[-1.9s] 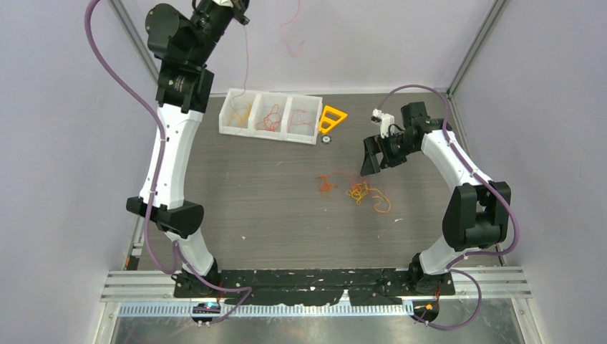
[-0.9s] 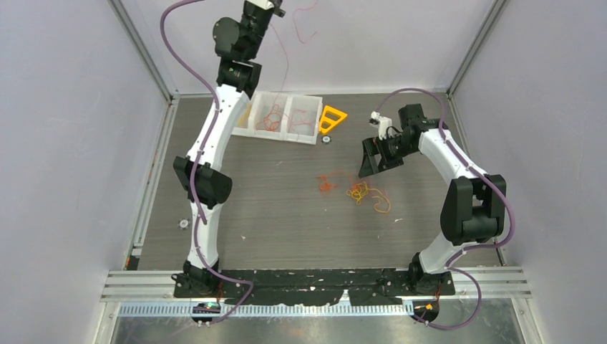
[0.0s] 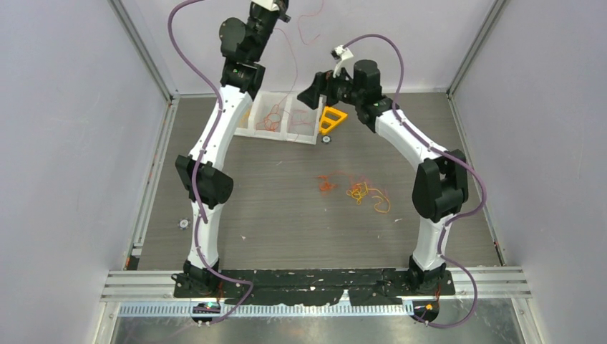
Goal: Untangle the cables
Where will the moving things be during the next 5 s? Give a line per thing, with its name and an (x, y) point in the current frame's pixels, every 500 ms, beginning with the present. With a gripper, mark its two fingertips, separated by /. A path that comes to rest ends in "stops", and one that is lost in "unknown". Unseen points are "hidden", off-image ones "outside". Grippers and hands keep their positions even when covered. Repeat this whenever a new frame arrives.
thin pink cable: (296, 52) (297, 52) (303, 52) (301, 72) (300, 92) (304, 108) (304, 115) (303, 119) stops
robot's left gripper: outside outside outside (286, 42)/(286, 42) (290, 76)/(291, 76) (297, 93)/(297, 93) (311, 105)/(311, 105) stops
robot's right gripper: (300, 97)/(317, 90) (285, 90)/(301, 81) (300, 68)/(300, 68) (307, 87)/(307, 86) (305, 111)/(314, 106) (317, 109)/(330, 104) (319, 110)/(327, 106) (326, 113)/(337, 109) (329, 129)/(339, 123) (323, 128)/(328, 124) (328, 126)/(328, 126)

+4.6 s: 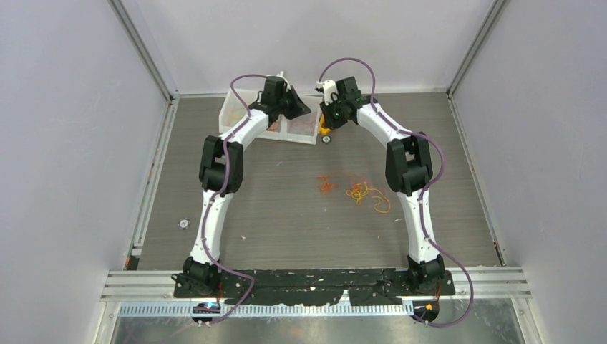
orange cable: (336, 183) (336, 183) (336, 183) (336, 183) (336, 183) (336, 183) (336, 183) (336, 183) (335, 186) (317, 188) (312, 189)
robot's left gripper: (310, 110)/(310, 110) (310, 109)/(313, 107) (302, 99)/(317, 89) (270, 98)/(285, 84) (265, 101)/(280, 87) (253, 101)/(273, 92) (264, 122)/(285, 132) (335, 164)/(344, 183) (318, 180)/(325, 191) (282, 192)/(283, 193) (285, 190)/(285, 191)
robot's right gripper: (326, 127)/(328, 125) (327, 127)/(327, 127) (323, 113)/(323, 113) (305, 115)/(305, 115) (300, 121)/(301, 120) (295, 121)/(308, 112) (319, 136)/(335, 120) (369, 188)/(386, 178) (373, 196)/(386, 191) (388, 197)/(389, 197) (370, 180)/(384, 164)

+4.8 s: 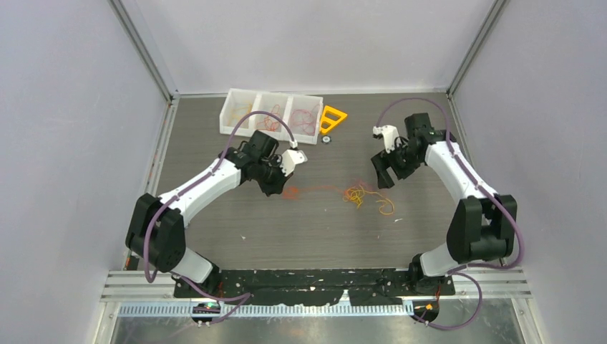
orange cable: (313, 190) (309, 188) (303, 190) (299, 193) (303, 191) (308, 198) (314, 205) (313, 205) (306, 200) (290, 204) (300, 204)
yellow cable: (367, 200) (366, 200) (365, 201) (369, 202) (376, 199) (360, 199) (345, 199) (336, 200) (326, 195) (282, 195) (305, 210)
thin pink cable: (363, 190) (361, 192) (360, 195) (364, 196) (371, 192) (357, 194) (342, 196) (335, 198) (325, 194) (286, 198) (305, 211)
robot's left gripper: (282, 191)/(282, 191) (286, 187)/(286, 188) (277, 188)/(279, 189) (258, 194)/(259, 194) (234, 187)/(235, 187) (258, 158)/(259, 158) (309, 178)/(311, 181) (318, 183)/(323, 190) (295, 178)/(295, 178) (281, 185)/(281, 186) (295, 187)/(295, 187)
robot's right gripper: (380, 187)/(396, 175) (333, 188)/(339, 172) (339, 190)/(339, 190) (349, 193)/(349, 193) (368, 185)/(368, 185) (356, 184)/(356, 183) (333, 183)/(333, 183) (329, 185)/(329, 184) (342, 190)/(344, 188) (347, 197)/(356, 185) (314, 189)/(321, 170)

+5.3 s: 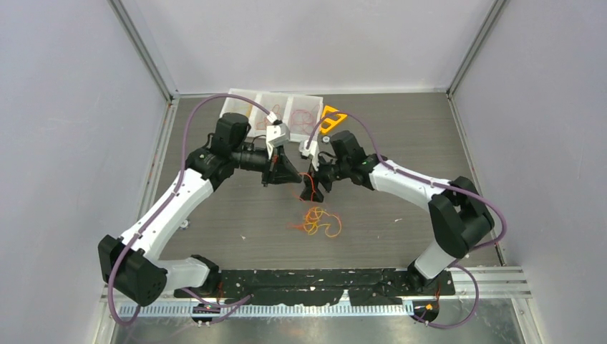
orange cable: (307, 204) (299, 201) (287, 199) (283, 195) (280, 188) (256, 177) (226, 165) (242, 126) (256, 80) (267, 95) (269, 110)
yellow cable: (321, 221) (306, 229) (283, 212) (282, 212) (280, 207) (301, 194) (327, 184) (331, 187) (333, 189) stops
thin pink cable: (318, 220) (308, 225) (291, 217) (293, 221) (290, 213) (311, 201) (340, 192) (345, 195) stops
robot's left gripper: (302, 178)/(302, 179) (290, 176)/(290, 176) (278, 176)/(279, 177) (269, 163)/(269, 163) (265, 158)/(265, 159) (221, 136)/(221, 136) (222, 144)/(222, 144) (225, 93)/(226, 93) (241, 40)/(242, 40) (253, 64)/(254, 64) (264, 94)/(265, 94)
robot's right gripper: (301, 198)/(305, 180) (321, 229)/(322, 219) (326, 206)/(333, 188) (292, 205)/(304, 192) (285, 202)/(290, 197) (337, 183)/(337, 183) (342, 182)/(342, 181) (343, 184)/(343, 183) (344, 185)/(345, 185) stops

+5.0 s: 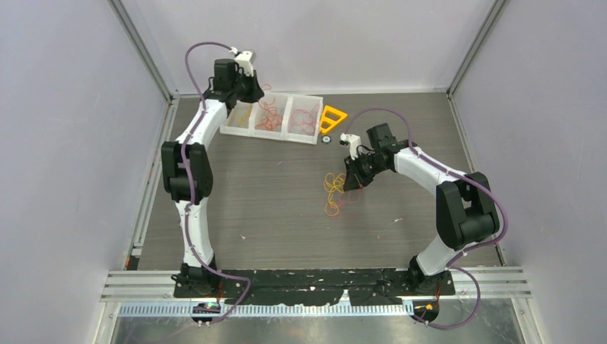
yellow cable: (334, 192) (334, 191) (325, 192) (311, 196) (307, 201) (296, 187) (285, 172) (270, 157) (241, 139) (212, 127) (194, 116)
thin pink cable: (348, 197) (347, 195) (338, 197) (326, 203) (324, 209) (336, 202) (347, 196) (359, 192) (369, 195) (386, 199) (408, 202)
robot's left gripper: (264, 93)/(265, 93) (271, 106)/(271, 106) (248, 82)/(267, 92) (284, 163)/(293, 180) (306, 191)/(309, 195) (280, 176)/(280, 176) (239, 139)/(240, 140) (211, 111)/(212, 111) (181, 88)/(182, 88) (153, 86)/(154, 86) (168, 72)/(169, 72)
robot's right gripper: (345, 189)/(345, 189) (345, 188)/(345, 188) (341, 180)/(342, 180) (324, 188)/(324, 187) (318, 198)/(318, 197) (346, 194)/(346, 193) (368, 194)/(368, 194) (379, 196)/(379, 196) (396, 198)/(396, 197) (419, 200)/(419, 199) (418, 197)/(418, 197)

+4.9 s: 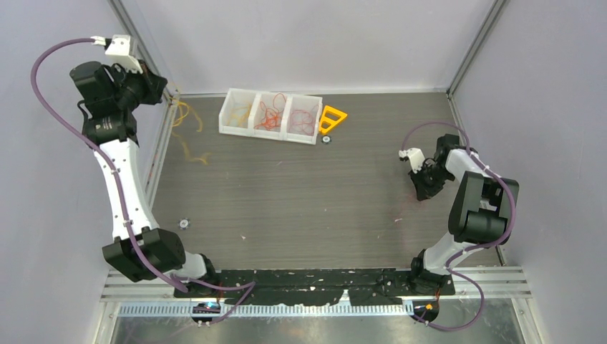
yellow cable: (188, 125) (219, 79) (226, 60) (231, 70) (234, 86) (238, 101) (240, 112) stops
thin pink cable: (410, 202) (403, 199) (400, 193) (400, 185) (400, 183) (399, 182) (390, 182) (382, 180) stops
robot's left gripper: (165, 78)/(166, 78) (194, 41)/(194, 41) (202, 15)/(203, 15) (211, 30)/(212, 30) (224, 65)/(225, 66) (234, 86)/(235, 86) (232, 93)/(242, 94) (222, 79)/(237, 88) (236, 111)/(241, 125) (244, 116)/(247, 129) (242, 120)/(243, 128)
robot's right gripper: (419, 199)/(420, 199) (410, 188)/(410, 188) (405, 173)/(406, 173) (404, 163)/(404, 163) (403, 160)/(404, 160) (403, 159)/(403, 159) (391, 160)/(391, 160) (383, 156)/(383, 156) stops

